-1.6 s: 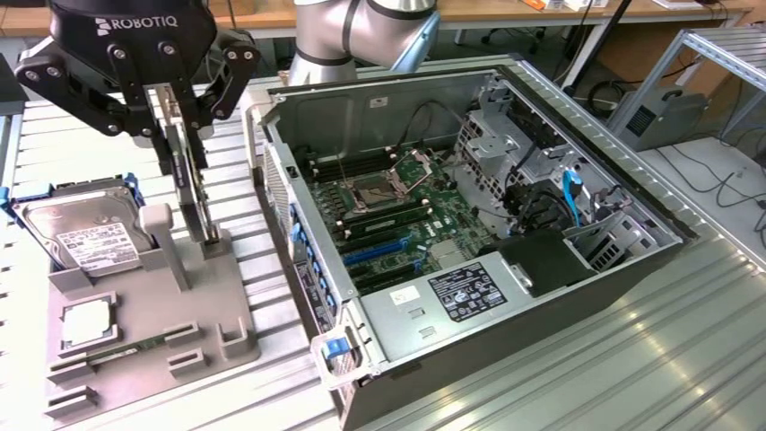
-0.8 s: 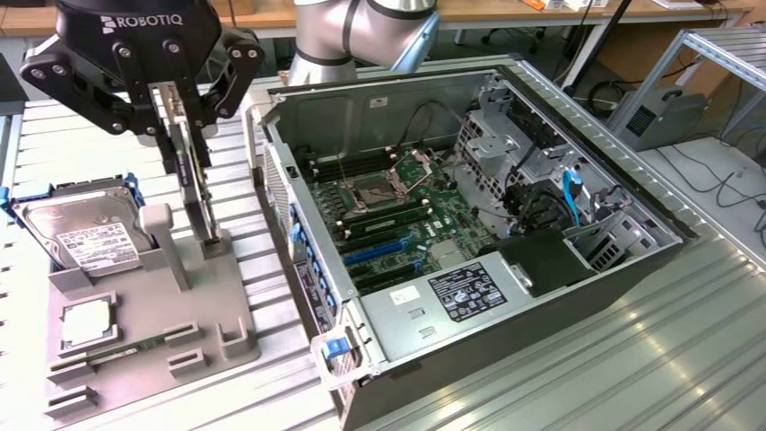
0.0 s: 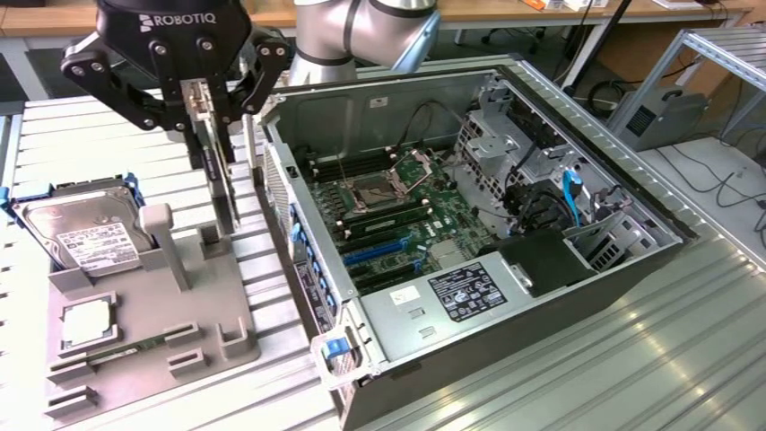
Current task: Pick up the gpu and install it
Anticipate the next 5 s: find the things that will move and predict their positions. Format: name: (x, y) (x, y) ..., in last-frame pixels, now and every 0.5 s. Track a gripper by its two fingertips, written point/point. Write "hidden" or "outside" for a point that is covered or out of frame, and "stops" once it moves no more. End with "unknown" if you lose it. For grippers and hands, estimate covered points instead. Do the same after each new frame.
graphics card: (215, 164) (236, 160) (257, 157) (278, 153) (299, 149) (319, 145) (341, 141) (358, 138) (380, 132) (393, 129) (407, 125)
black Robotiq gripper: (200, 166)/(226, 160) (221, 163)/(246, 157) (242, 159)/(265, 154) (263, 155)/(285, 150) (283, 151)/(304, 147) (304, 148)/(324, 143) (326, 144)/(345, 140) (344, 141)/(362, 136) (367, 137)/(385, 132) (382, 134)/(399, 129) (397, 130)/(414, 126)

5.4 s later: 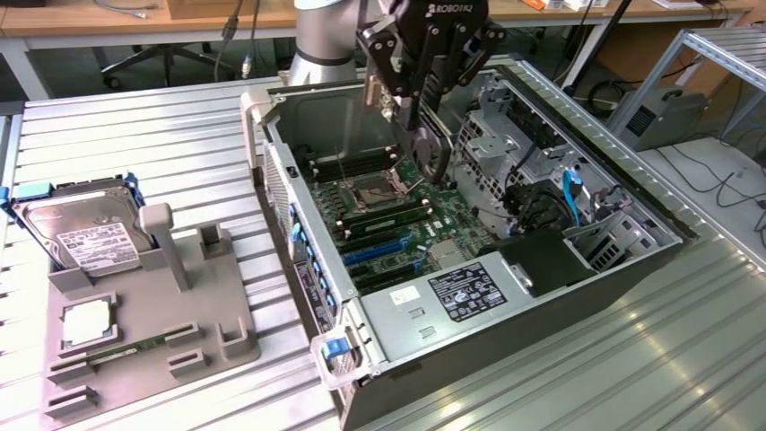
graphics card: (418, 122) (436, 118) (454, 114) (472, 109) (488, 106) (503, 103) (519, 100) (528, 98) stops
black Robotiq gripper: (409, 128)/(425, 123) (429, 125)/(444, 120) (449, 122)/(464, 117) (470, 119)/(483, 114) (487, 116)/(500, 111) (503, 113)/(515, 108) (518, 111)/(531, 106) (528, 109)/(540, 104) stops

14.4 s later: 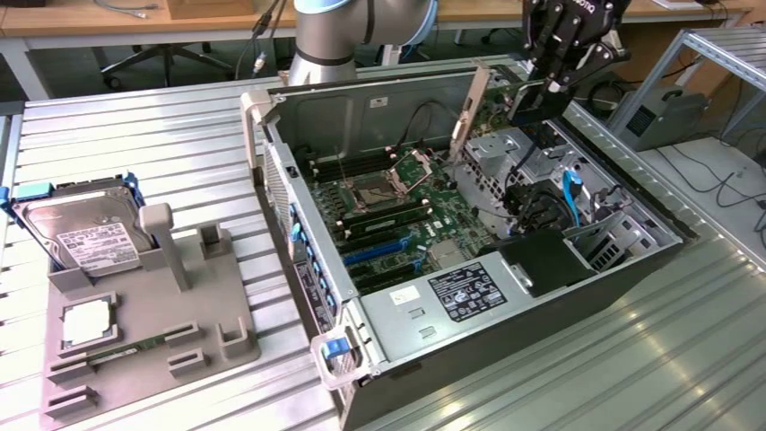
graphics card: (515, 103) (511, 103) (508, 104) (502, 105) (496, 107) (486, 110) (473, 113) (464, 115) (456, 117) (448, 119) (442, 120)
black Robotiq gripper: (545, 108)/(534, 102) (541, 108)/(531, 102) (538, 109)/(528, 103) (533, 110)/(523, 104) (528, 111)/(518, 105) (518, 113)/(509, 107) (507, 116)/(498, 110) (499, 117)/(490, 111) (492, 119)/(483, 113) (484, 120)/(476, 114) (478, 121)/(471, 115)

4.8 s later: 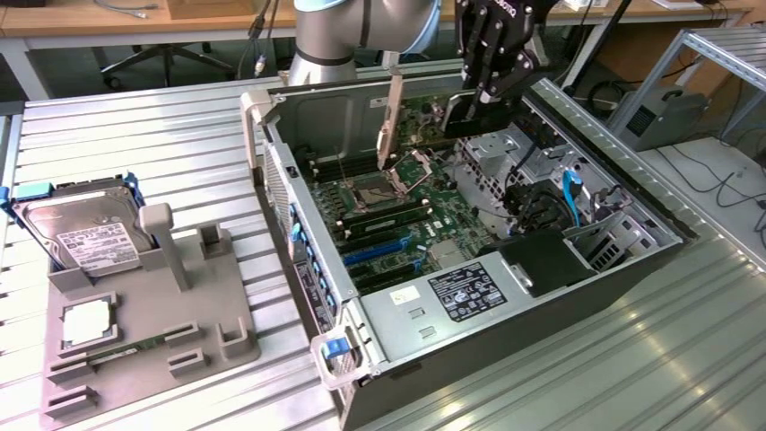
graphics card: (443, 120) (441, 120) (439, 120) (438, 121) (437, 121) (437, 121) (436, 123) (436, 124) (435, 126) (434, 128) (433, 135)
black Robotiq gripper: (479, 121)/(472, 115) (477, 122)/(470, 115) (475, 122)/(468, 116) (473, 123)/(466, 116) (473, 123)/(466, 116) (473, 123)/(466, 116) (472, 125)/(465, 118) (472, 126)/(464, 119) (471, 128)/(464, 121) (470, 131)/(463, 123) (467, 137)/(460, 130)

